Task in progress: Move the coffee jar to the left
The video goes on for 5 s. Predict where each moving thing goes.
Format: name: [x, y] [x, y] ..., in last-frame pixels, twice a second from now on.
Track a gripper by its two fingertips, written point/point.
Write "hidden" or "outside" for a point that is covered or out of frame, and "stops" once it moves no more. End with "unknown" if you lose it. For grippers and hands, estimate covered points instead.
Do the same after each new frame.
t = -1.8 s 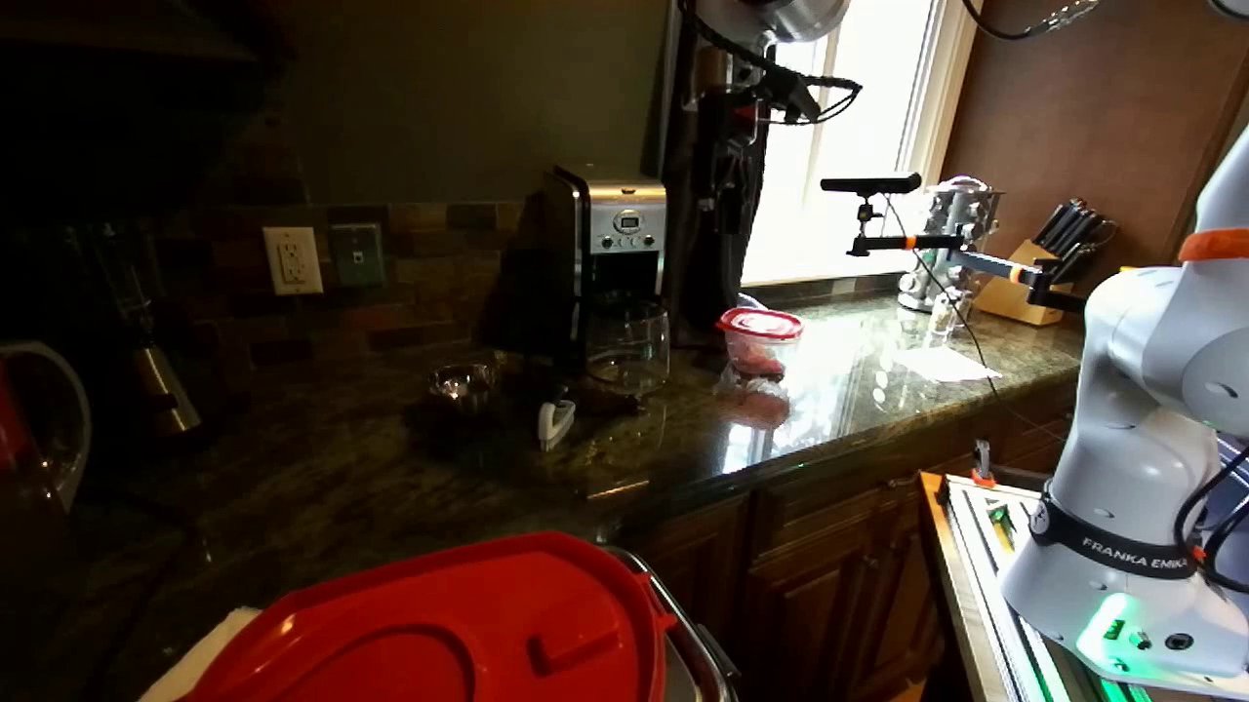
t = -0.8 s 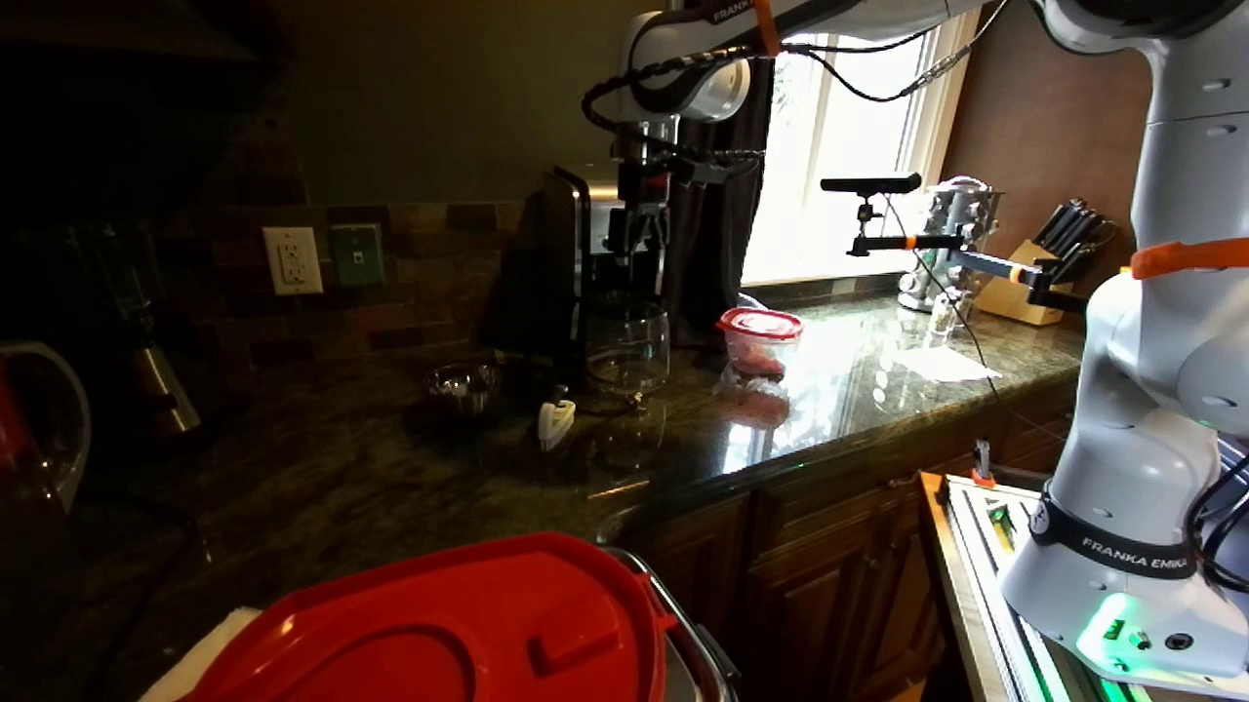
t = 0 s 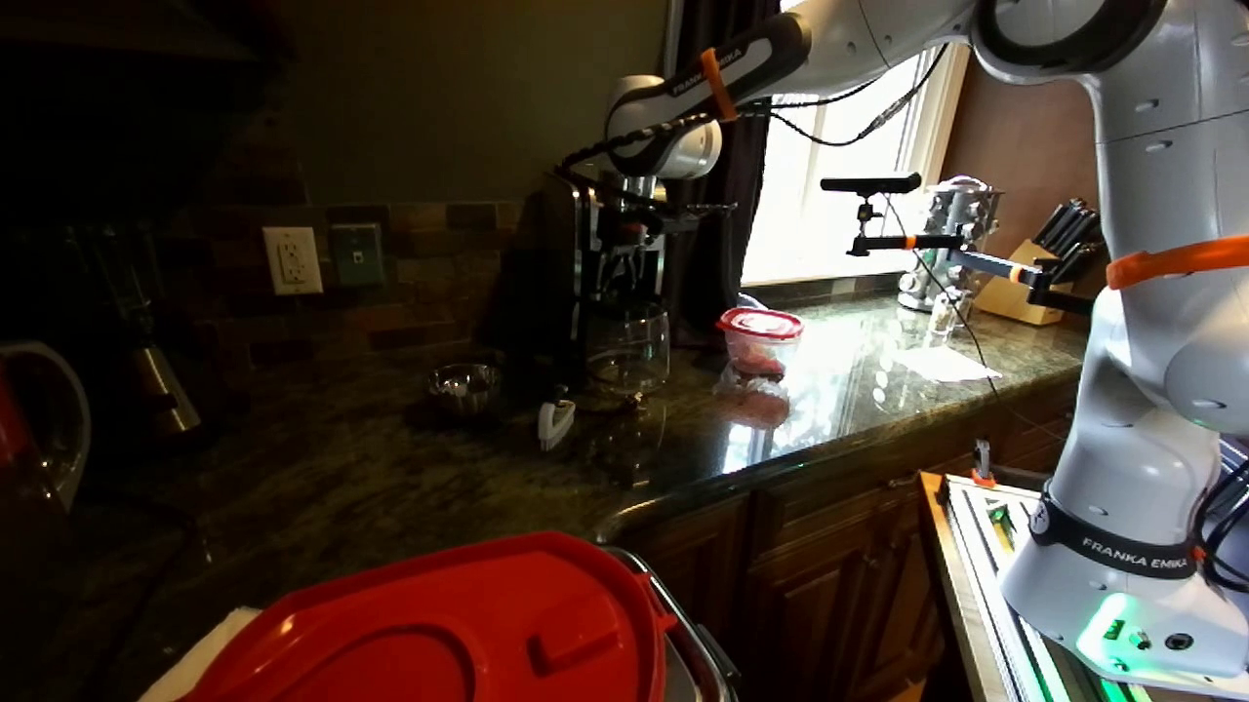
glass coffee carafe: [621, 349] [621, 349] [618, 339] [616, 329] [624, 316] [647, 303] [651, 293] [644, 285] [600, 279] [597, 287] [605, 298]
gripper: [625, 304]/[599, 314] [608, 325]/[597, 329] [611, 330]/[608, 331] [603, 319]/[600, 319] [610, 297]/[607, 297] [643, 278]/[642, 276] [674, 247]/[674, 243] [672, 239]/[674, 234] [623, 246]/[626, 243] [613, 262]/[616, 260] [630, 276]/[633, 275]

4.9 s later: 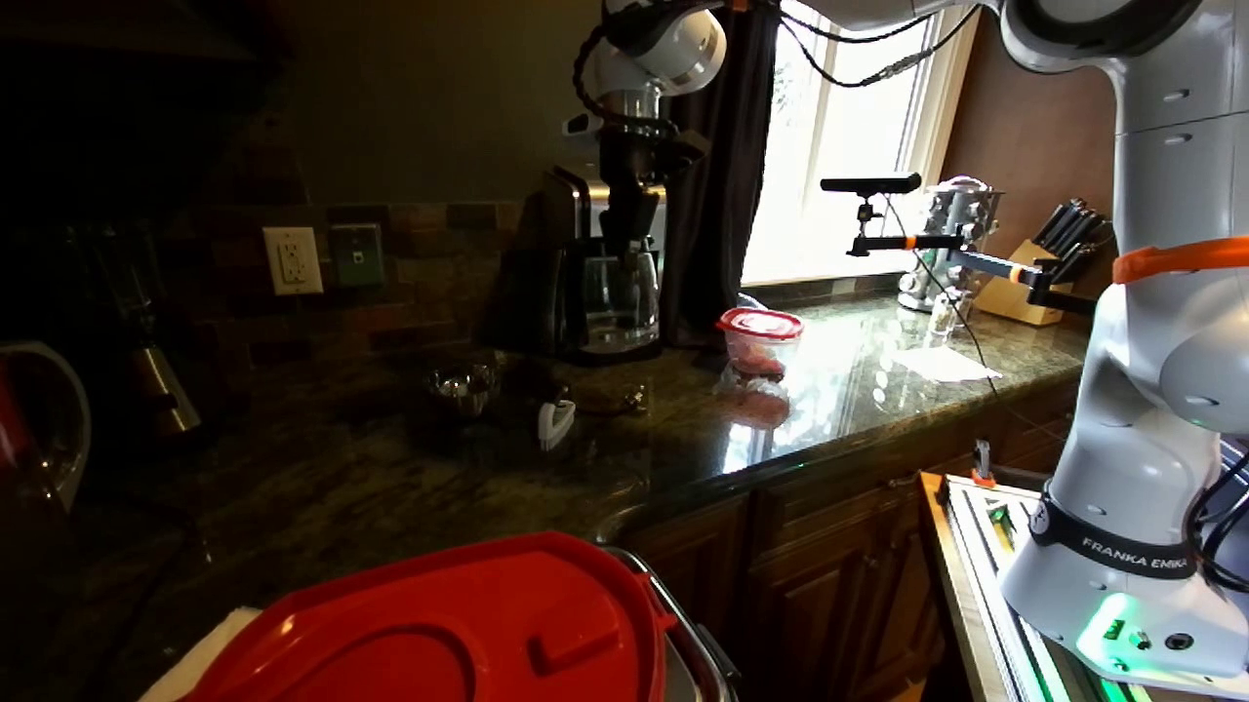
glass coffee carafe: [611, 296] [588, 303] [566, 316] [521, 352] [476, 388] [448, 408] [419, 429] [403, 435] [404, 439] stops
gripper: [629, 273]/[632, 272] [607, 280]/[611, 280] [592, 291]/[595, 291] [569, 325]/[573, 325] [519, 361]/[524, 360] [487, 386]/[493, 386] [464, 407]/[470, 407] [449, 403]/[455, 404] [447, 410]/[453, 411] [446, 409]/[458, 409] [419, 383]/[465, 383]

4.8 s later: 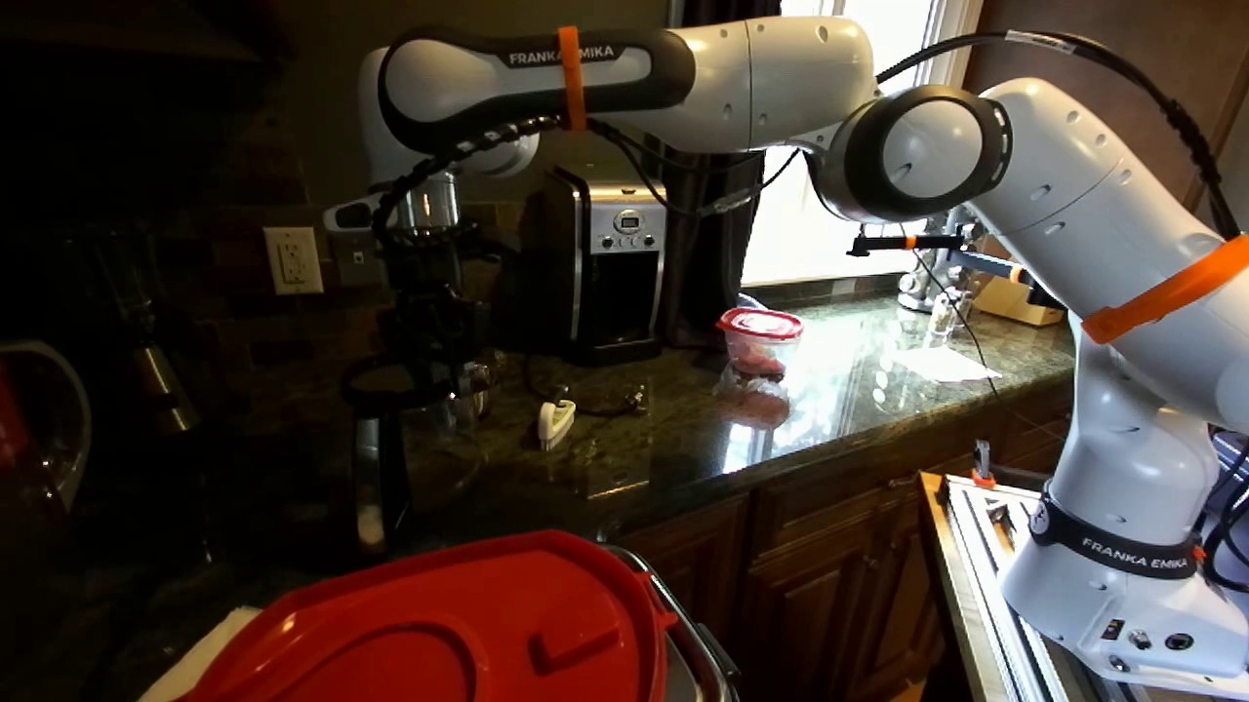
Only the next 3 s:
gripper: [432, 395]/[464, 395] [413, 360]/[475, 358] [439, 286]/[507, 281] [457, 257]/[524, 253] stops

